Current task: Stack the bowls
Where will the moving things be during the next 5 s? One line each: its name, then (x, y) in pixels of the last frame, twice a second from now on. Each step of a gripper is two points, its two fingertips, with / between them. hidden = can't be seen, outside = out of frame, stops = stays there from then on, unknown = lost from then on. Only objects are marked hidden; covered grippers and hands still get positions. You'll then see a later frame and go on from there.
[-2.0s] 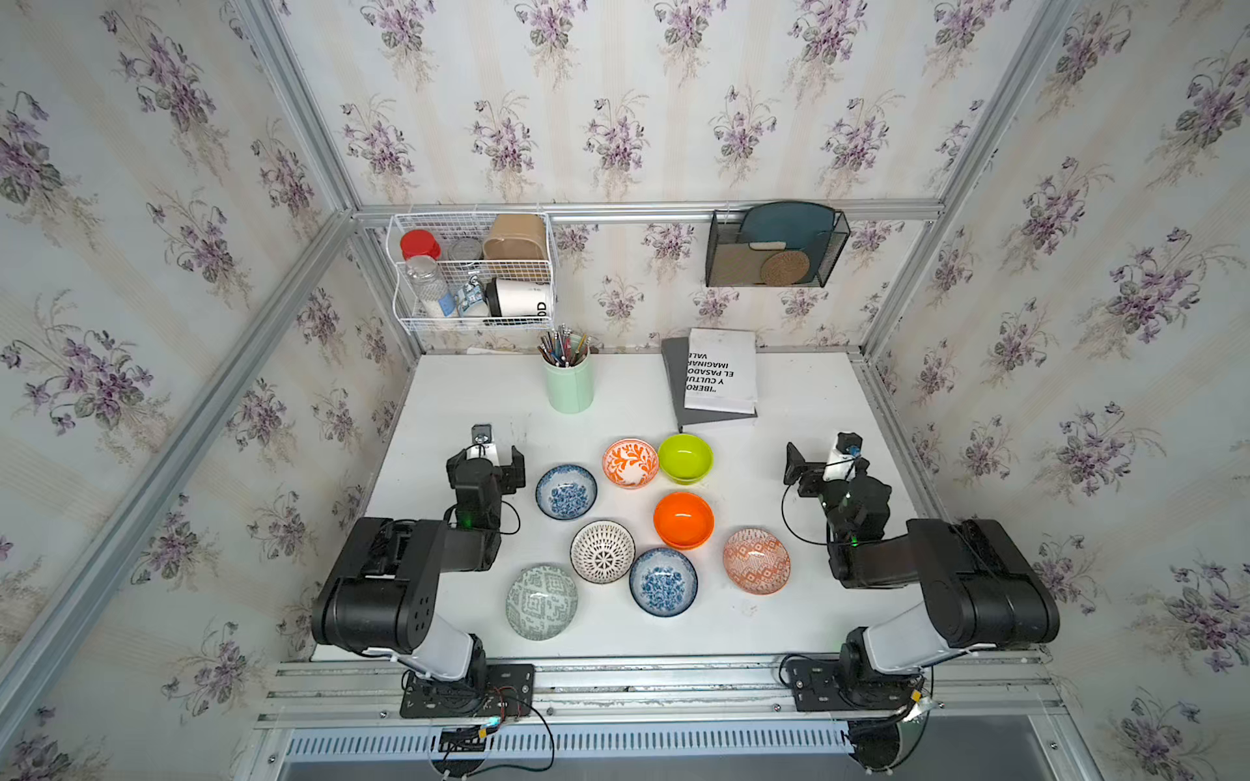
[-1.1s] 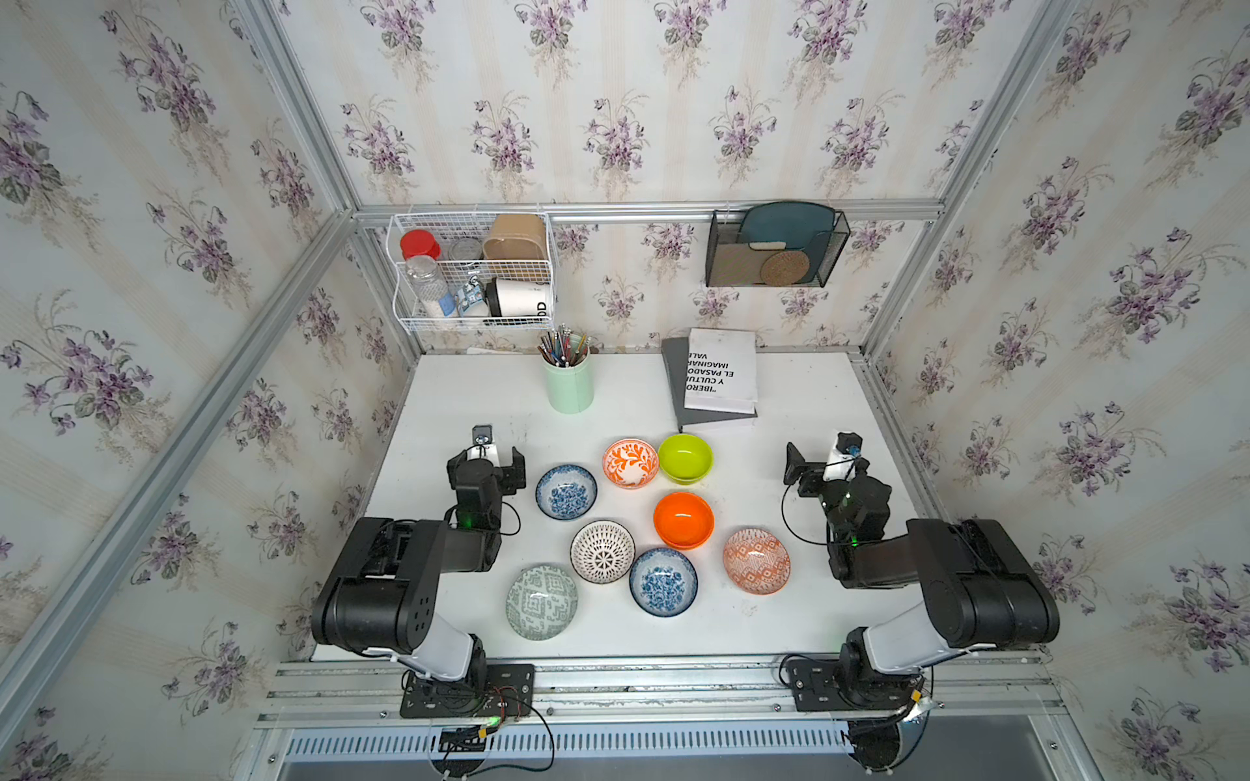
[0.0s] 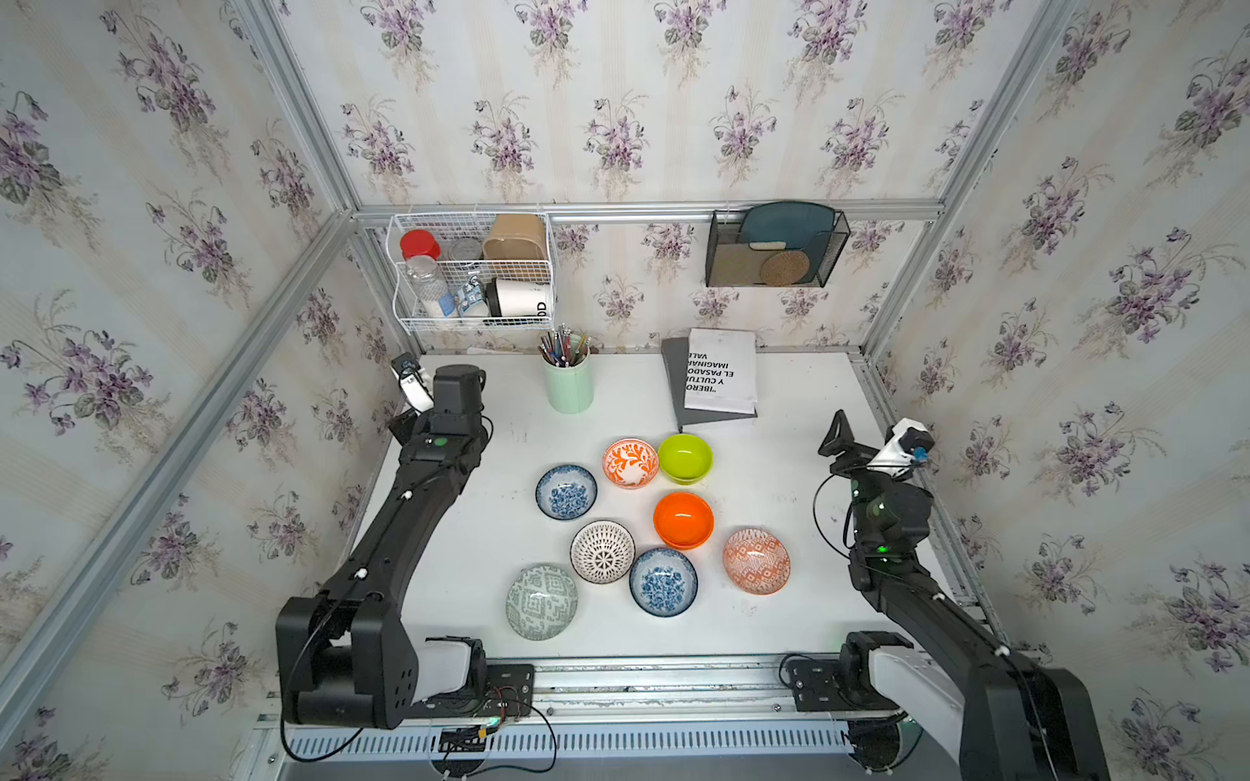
red patterned bowl: (756, 560) (756, 560) (756, 560) (756, 560) (756, 560) (757, 556) (761, 547) (774, 495) (753, 453) stops
robot's left gripper: (401, 419)/(447, 390) (433, 485)/(482, 456) (512, 507)/(556, 486) (541, 486)/(587, 478) (559, 473)/(604, 467) stops
robot's right gripper: (840, 412)/(890, 428) (838, 411)/(875, 439) (792, 468)/(827, 491) (756, 509)/(796, 528) (767, 530)/(799, 550) (769, 554)/(792, 569) (778, 565)/(780, 567) (794, 510)/(798, 513) (771, 465)/(775, 467) (765, 462)/(769, 464) (762, 470)/(765, 472)

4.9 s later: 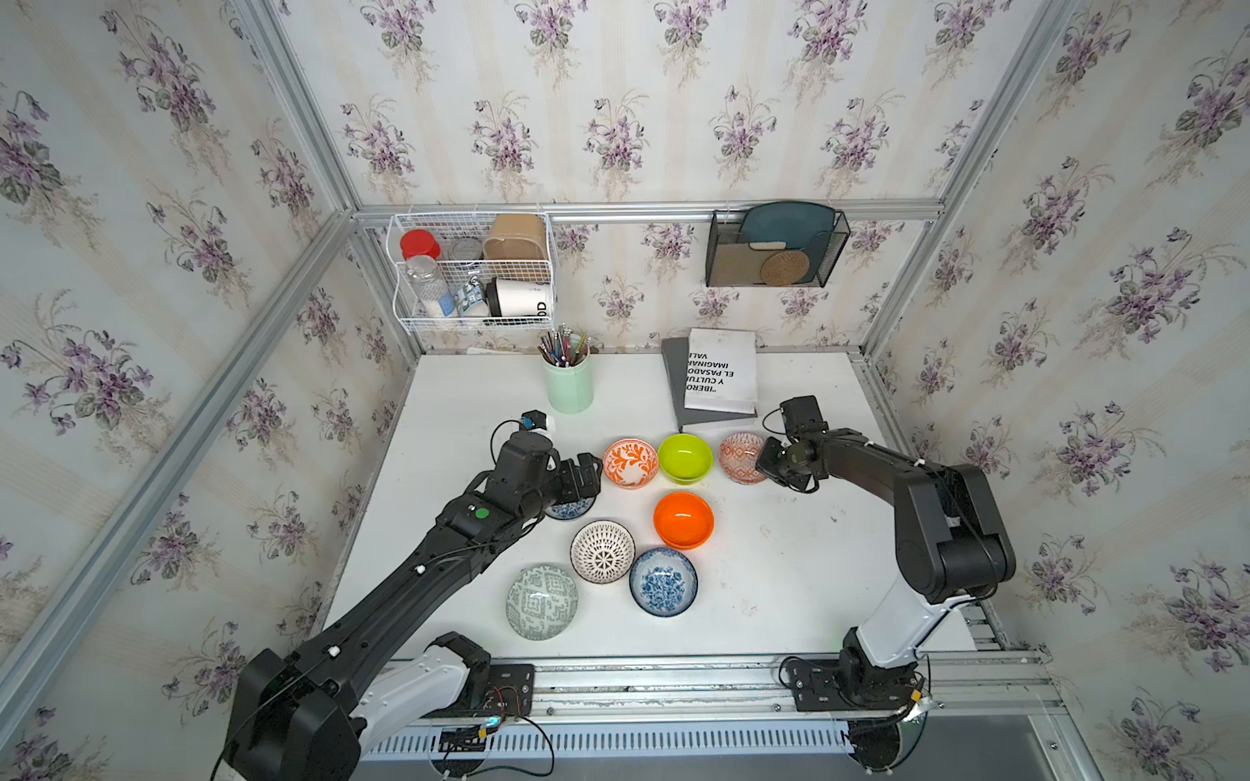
larger blue floral bowl: (662, 582) (662, 582) (662, 582) (662, 582) (662, 582) (662, 582) (662, 582) (662, 582) (668, 584) (682, 544) (725, 481)
robot's left gripper: (555, 472)/(601, 463) (555, 470)/(600, 461) (554, 470)/(598, 459) (556, 476)/(600, 463) (544, 500)/(587, 483) stops
robot's right gripper: (762, 470)/(766, 473) (752, 460)/(778, 475) (762, 447)/(794, 468) (695, 538)/(728, 549) (686, 571)/(721, 578) (675, 580)/(702, 583) (670, 582)/(692, 584) (680, 584)/(690, 585) (692, 585)/(697, 585) (700, 552)/(705, 552) (748, 481)/(753, 482)

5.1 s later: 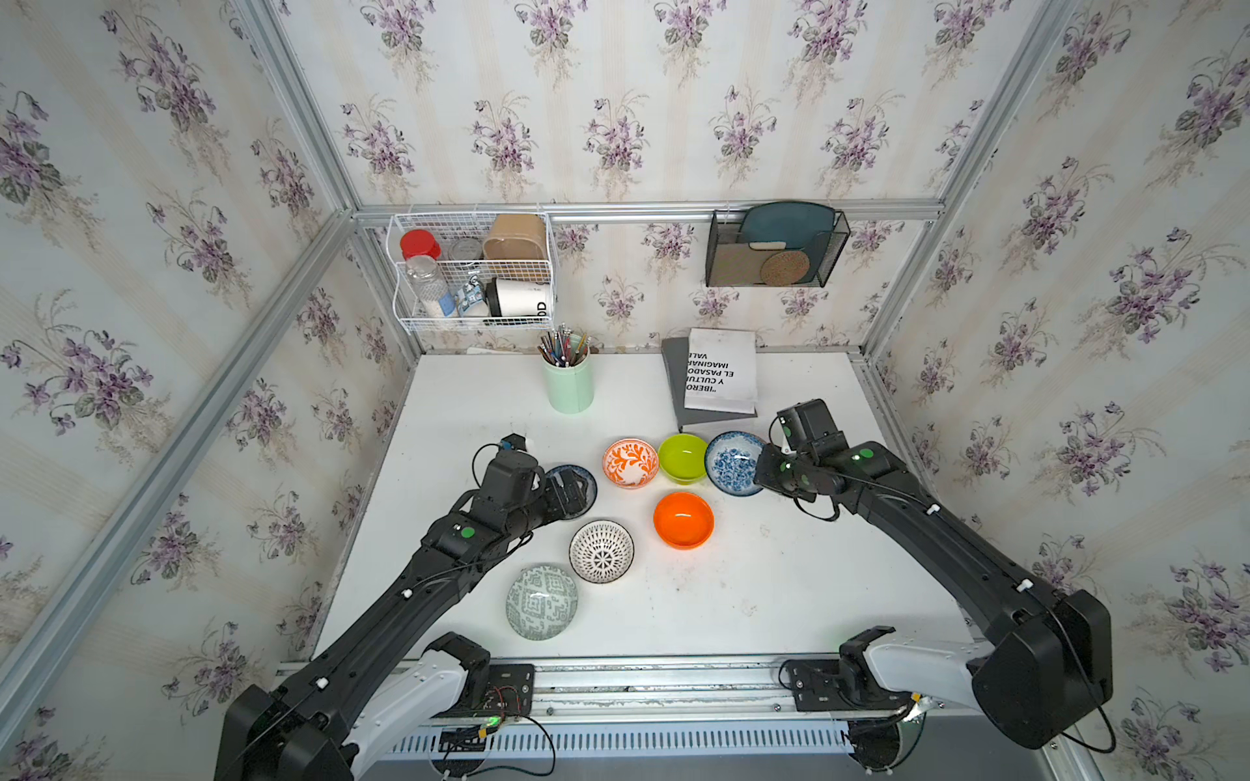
robot's right gripper: (758, 473)/(762, 475) (770, 463)/(774, 464) (771, 453)/(774, 455) (768, 457)/(772, 458) (767, 457)/(771, 458) (766, 459)/(770, 461) (761, 457)/(769, 460) (762, 449)/(778, 456) (772, 459)/(774, 460) (768, 445)/(790, 455) (715, 485)/(735, 491)

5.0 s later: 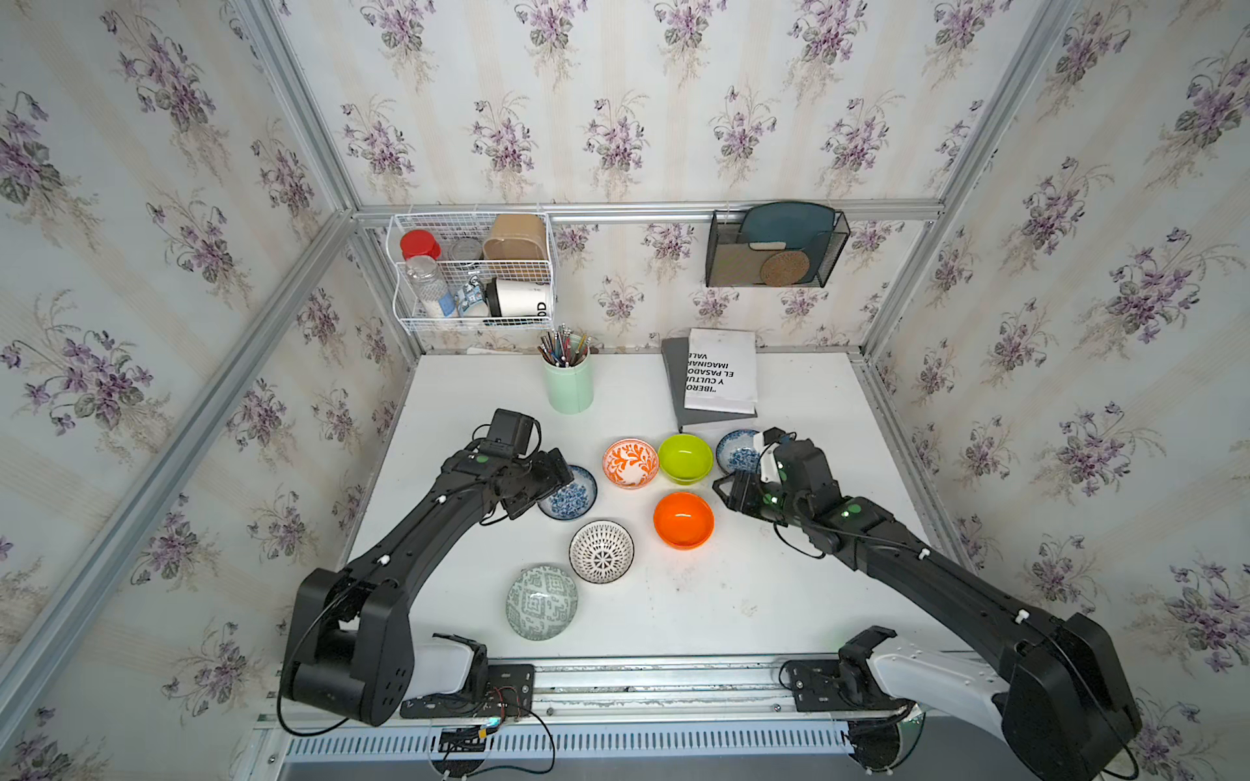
smaller blue floral bowl: (566, 492) (566, 492) (566, 492) (566, 492) (578, 490) (572, 485) (588, 479) (625, 477) (643, 475) (681, 467) (751, 442)
robot's left gripper: (534, 499)/(571, 474) (545, 507)/(567, 495) (522, 519)/(550, 503) (533, 513)/(554, 503) (549, 510)/(555, 507) (547, 505)/(550, 504) (558, 487)/(561, 486) (602, 485)/(605, 484) (613, 482)/(617, 482) (590, 481)/(641, 469) (571, 500)/(618, 489)
robot's right gripper: (715, 485)/(735, 491) (709, 487)/(727, 493) (707, 486)/(724, 493) (705, 487)/(722, 494) (702, 485)/(720, 492) (681, 478)/(699, 483) (642, 464)/(670, 468) (646, 477)/(671, 477) (669, 478)/(673, 479) (704, 466)/(708, 466) (783, 449)/(787, 450)

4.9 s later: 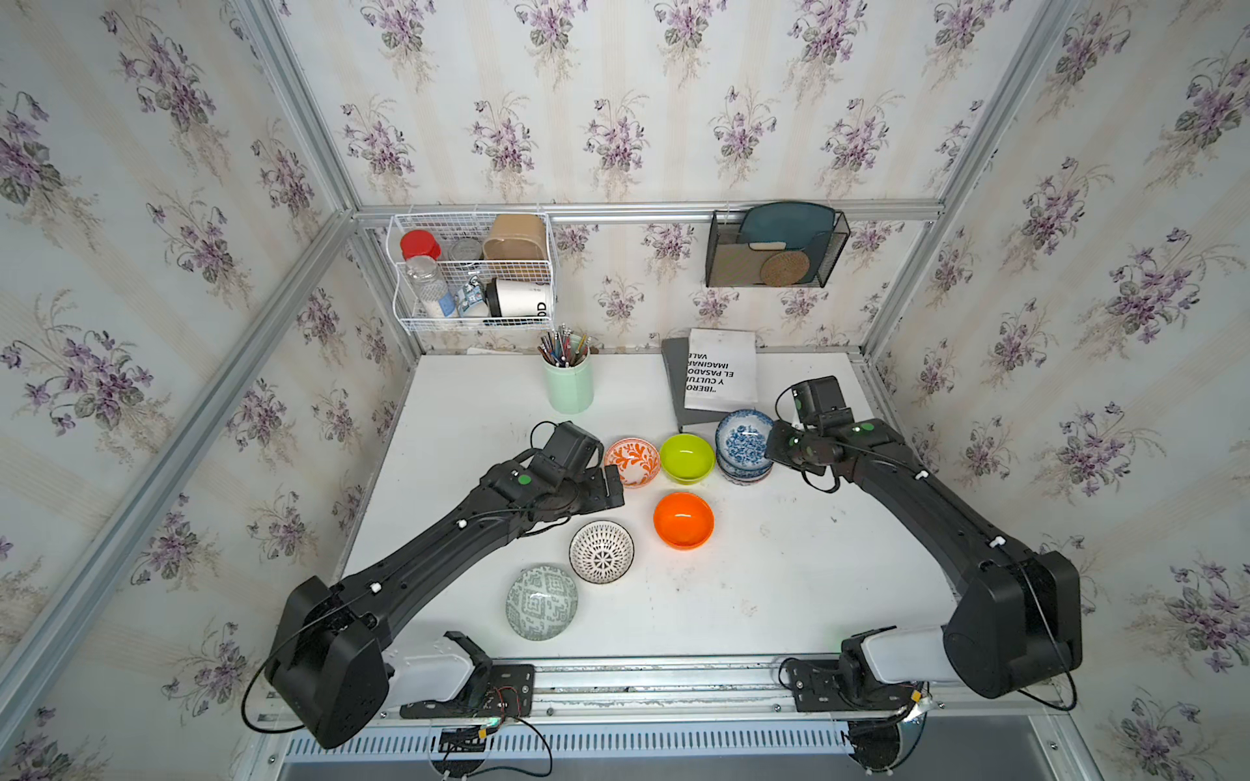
robot's right gripper: (772, 448)/(776, 449) (781, 451)/(785, 453) (777, 452)/(781, 454) (774, 455)/(777, 457) (771, 456)/(775, 457) (766, 450)/(778, 455) (769, 437)/(787, 445) (712, 486)/(737, 492) (687, 518)/(715, 522) (692, 524)/(716, 528) (698, 526)/(712, 528)

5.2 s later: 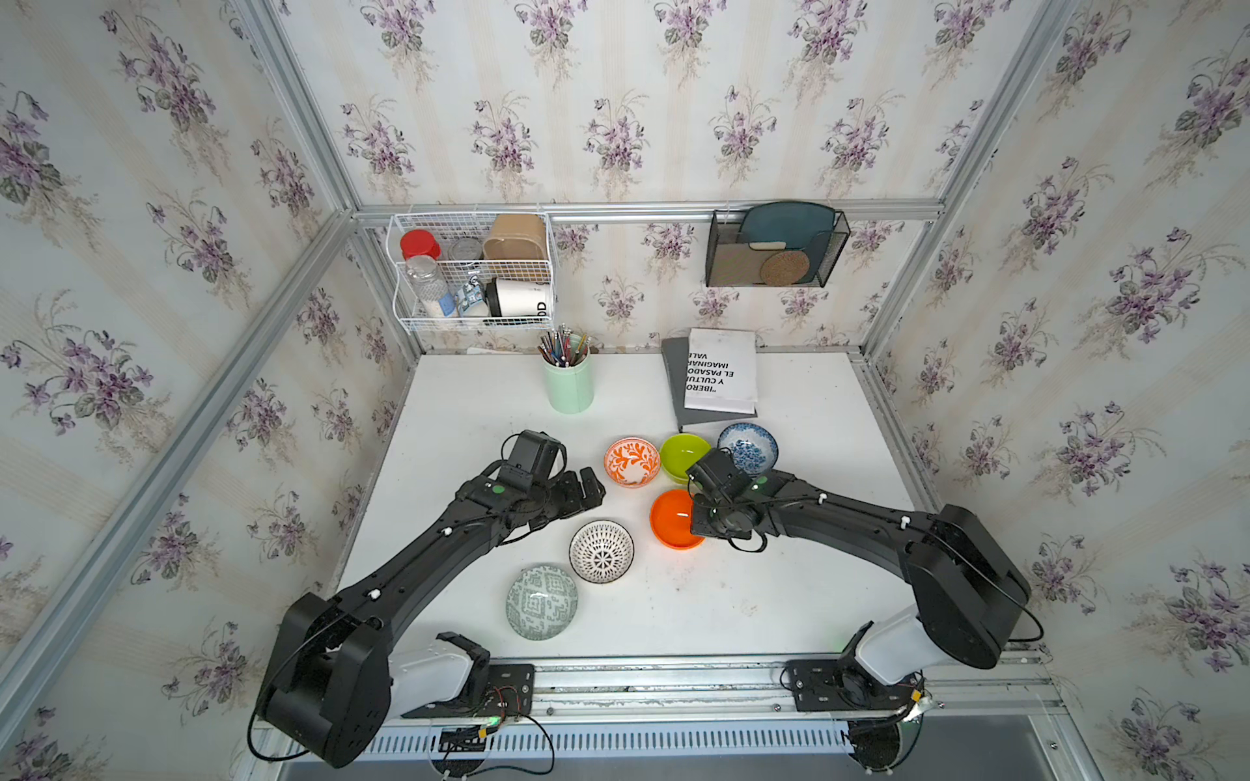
plain orange bowl: (680, 519) (698, 466) (691, 437) (693, 434) (691, 438) (689, 439) (688, 439) (686, 442) (685, 445) stops
robot's left gripper: (561, 509)/(603, 491) (565, 492)/(607, 474) (572, 479)/(612, 461) (582, 473)/(615, 458) (585, 476)/(610, 466) (592, 466)/(607, 460) (599, 459)/(604, 457) (598, 461)/(600, 460) (589, 463)/(591, 463) (581, 466)/(599, 461) (579, 450)/(602, 443)
robot's right gripper: (704, 523)/(706, 523) (720, 477)/(724, 478) (712, 444)/(716, 446) (717, 440)/(721, 441) (713, 446)/(717, 447) (711, 446)/(715, 448) (710, 448)/(714, 449) (709, 449)/(713, 450) (710, 452)/(713, 454) (707, 453)/(713, 455) (702, 440)/(715, 443)

